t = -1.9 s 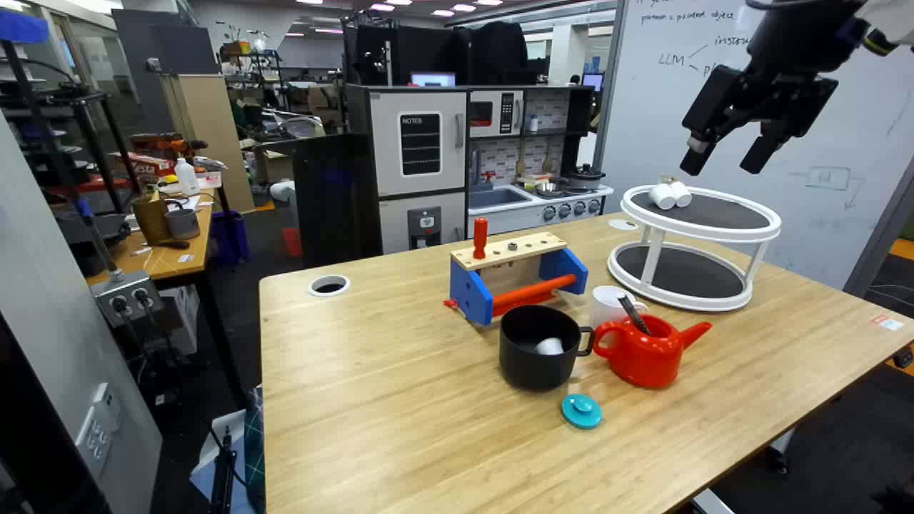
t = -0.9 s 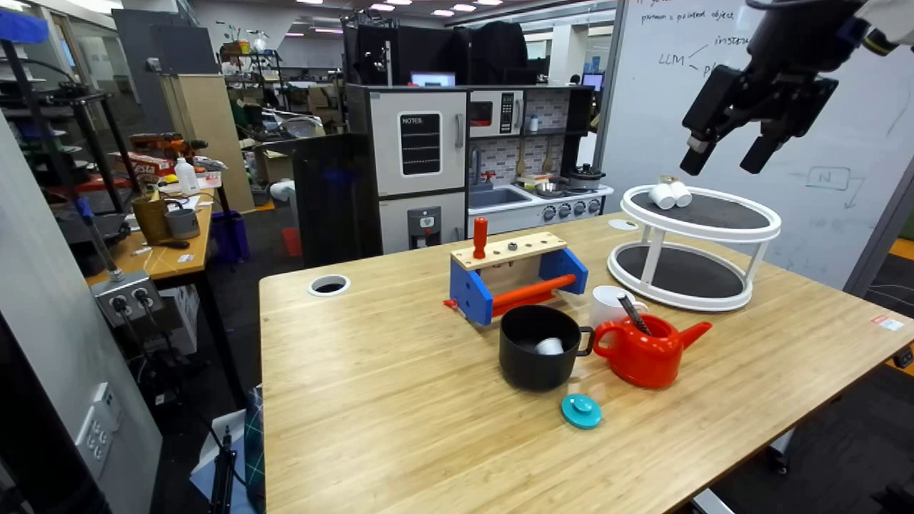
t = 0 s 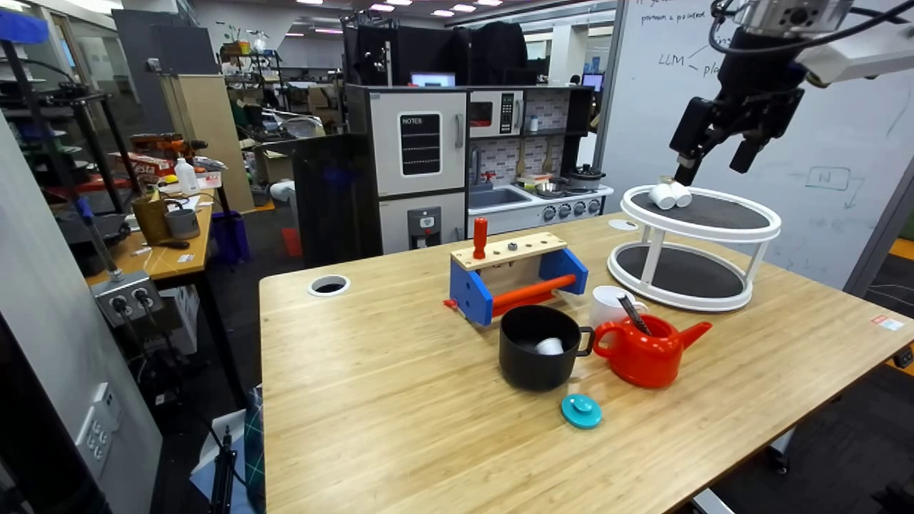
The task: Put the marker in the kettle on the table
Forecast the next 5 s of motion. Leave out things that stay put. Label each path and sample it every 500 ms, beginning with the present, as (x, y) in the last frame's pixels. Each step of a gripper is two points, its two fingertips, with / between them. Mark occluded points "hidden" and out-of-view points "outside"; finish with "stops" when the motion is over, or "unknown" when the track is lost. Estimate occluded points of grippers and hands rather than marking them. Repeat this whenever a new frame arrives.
gripper: (732, 168)/(683, 180) (692, 194)/(651, 207) (698, 225)/(658, 243) (692, 242)/(654, 263) (692, 250)/(654, 273) (691, 252)/(653, 275) (690, 251)/(652, 274) (690, 250)/(652, 273) (673, 255)/(633, 278) (654, 261)/(616, 286) (657, 267)/(617, 290)

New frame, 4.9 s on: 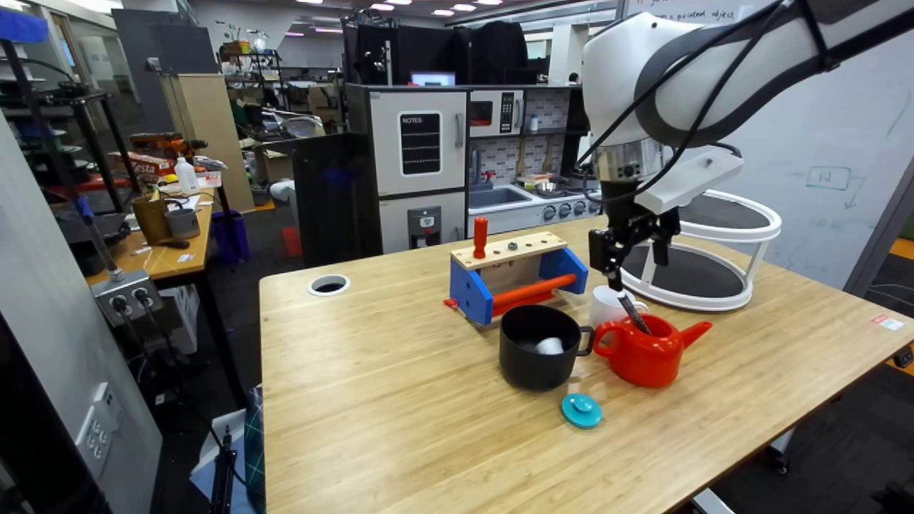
gripper: (658, 265)/(618, 288) (651, 282)/(612, 305) (638, 283)/(600, 304) (637, 278)/(599, 298) (650, 283)/(613, 306) (653, 285)/(615, 310) (653, 287)/(616, 311) (651, 290)/(614, 315) (646, 291)/(609, 316) (637, 299)/(617, 312) (636, 301)/(622, 310)

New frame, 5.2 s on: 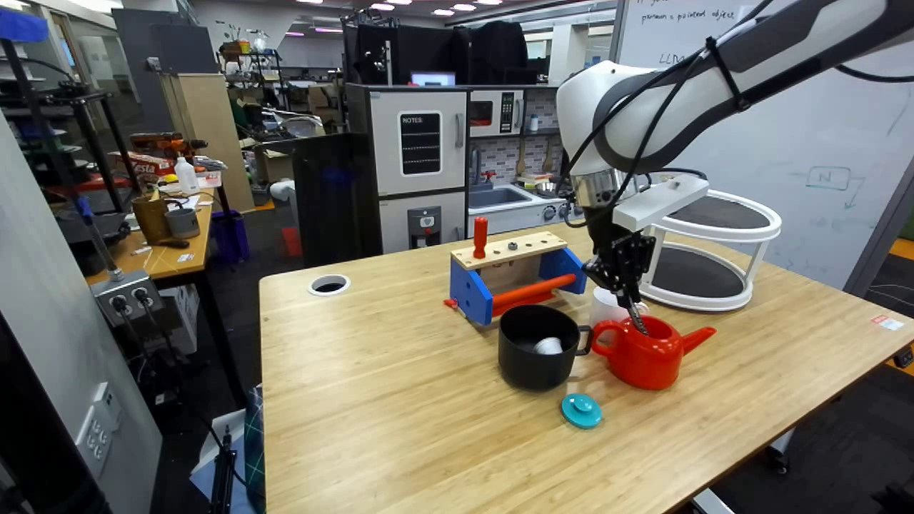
marker with blue cap: (643, 330) (643, 329) (644, 296) (652, 271) (653, 261) (655, 265) (664, 276) (666, 294) (681, 322) (709, 356) (707, 372)
gripper: (633, 302)/(626, 306) (632, 300)/(625, 304) (636, 260)/(629, 264) (649, 229)/(642, 232) (646, 218)/(639, 221) (660, 222)/(654, 226) (663, 234)/(658, 240) (662, 248)/(659, 255) (655, 279)/(653, 288) (689, 316)/(687, 327) (686, 331)/(685, 343)

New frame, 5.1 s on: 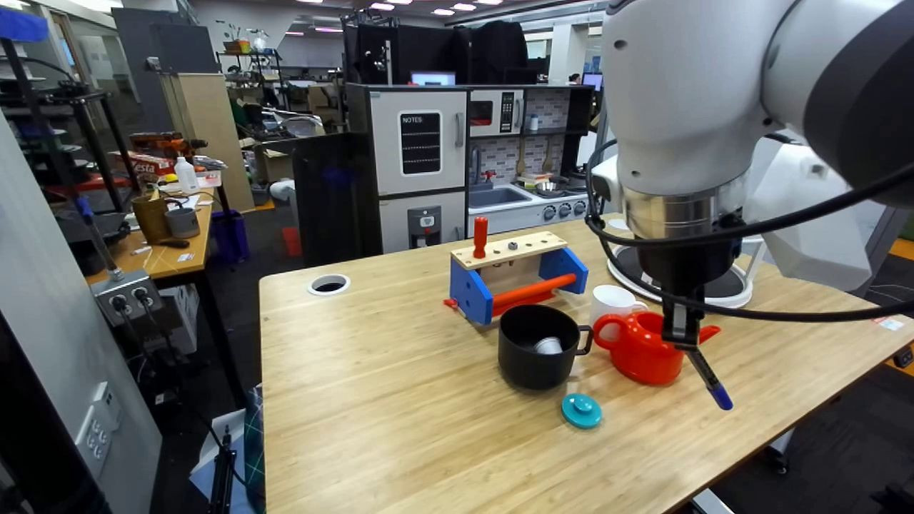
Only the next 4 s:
marker with blue cap: (707, 374) (659, 374) (633, 385) (627, 388) (630, 389) (635, 398) (644, 411) (663, 443) (684, 474)
gripper: (682, 333)/(682, 345) (640, 339)/(640, 351) (609, 365)/(610, 377) (608, 366)/(608, 378) (609, 366)/(610, 378) (615, 374)/(616, 386) (626, 377)/(628, 403) (624, 370)/(623, 429) (636, 363)/(631, 425)

